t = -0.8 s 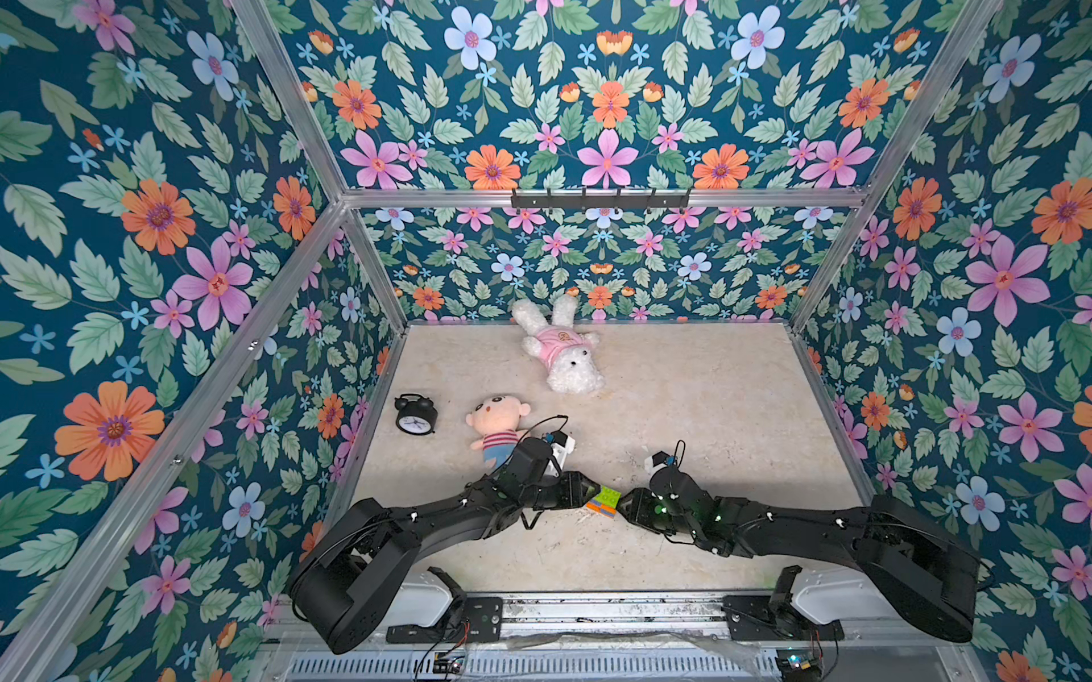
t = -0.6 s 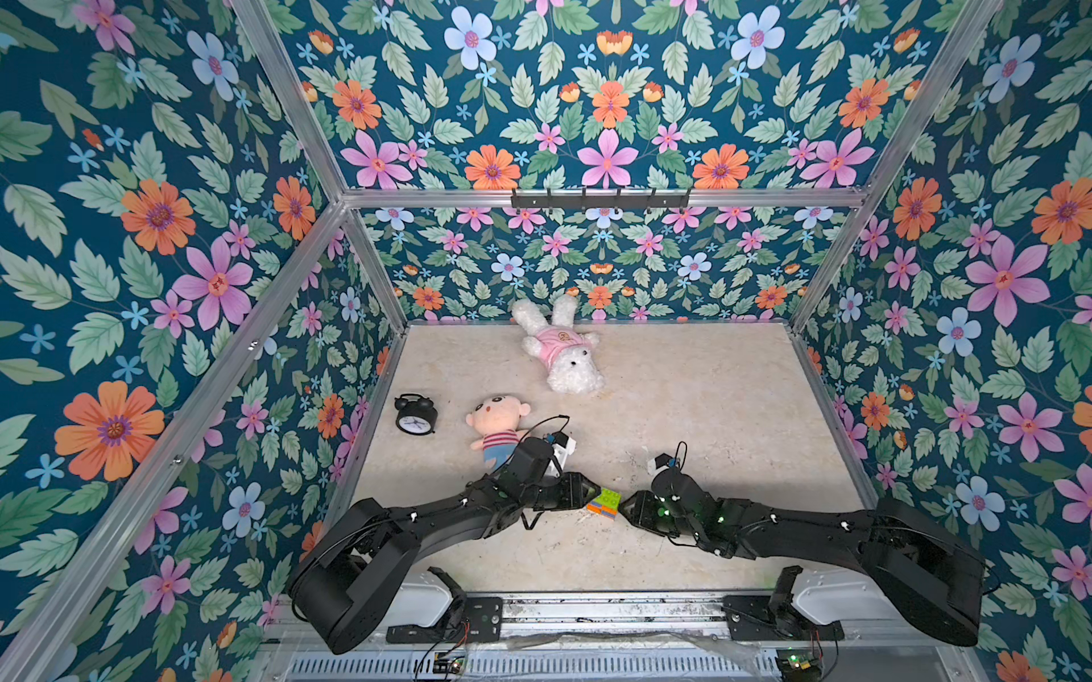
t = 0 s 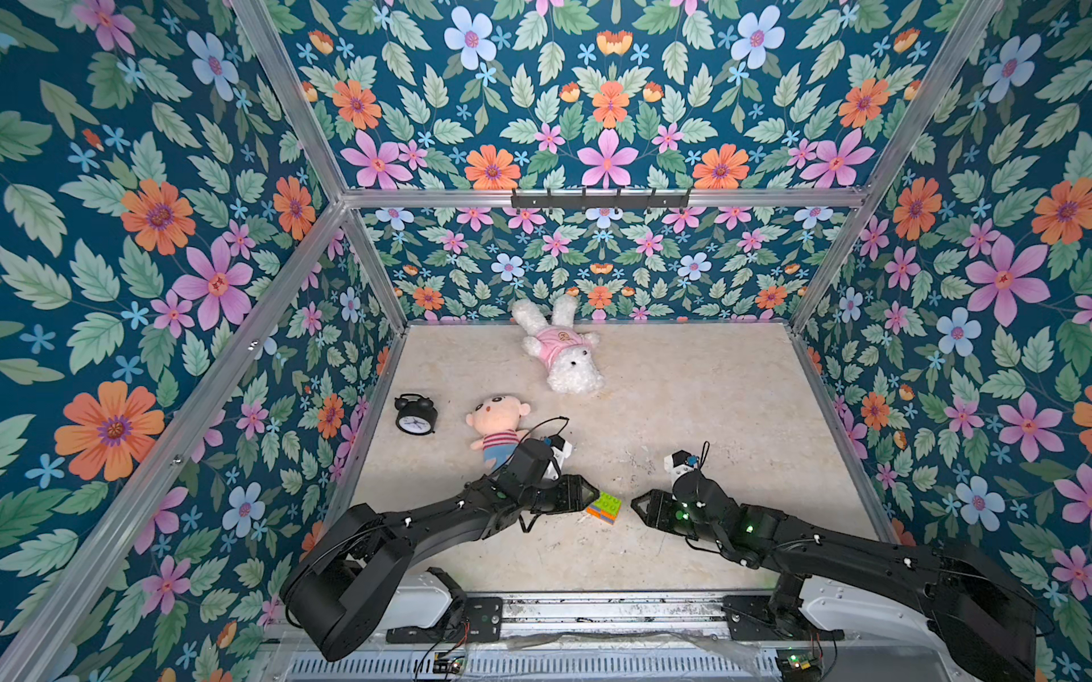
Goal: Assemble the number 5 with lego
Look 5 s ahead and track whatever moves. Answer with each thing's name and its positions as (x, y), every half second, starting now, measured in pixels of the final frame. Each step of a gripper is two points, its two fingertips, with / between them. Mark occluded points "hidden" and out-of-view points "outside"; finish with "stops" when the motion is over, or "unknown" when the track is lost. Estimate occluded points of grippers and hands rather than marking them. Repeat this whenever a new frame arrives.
left gripper: (599, 491)/(587, 506) (590, 483)/(577, 501) (584, 481)/(572, 501) (580, 479)/(568, 501) (580, 479)/(568, 501) (578, 478)/(567, 501) (573, 474)/(563, 498) (573, 474)/(563, 498) (549, 451)/(548, 480) (492, 434)/(499, 466) (416, 437)/(425, 463)
right gripper: (633, 500)/(633, 508) (621, 522)/(625, 530) (609, 520)/(616, 529) (604, 519)/(615, 522) (604, 515)/(616, 514) (600, 508)/(613, 501) (591, 500)/(606, 494) (601, 503)/(613, 494) (641, 464)/(650, 476) (696, 428)/(696, 457) (749, 426)/(737, 453)

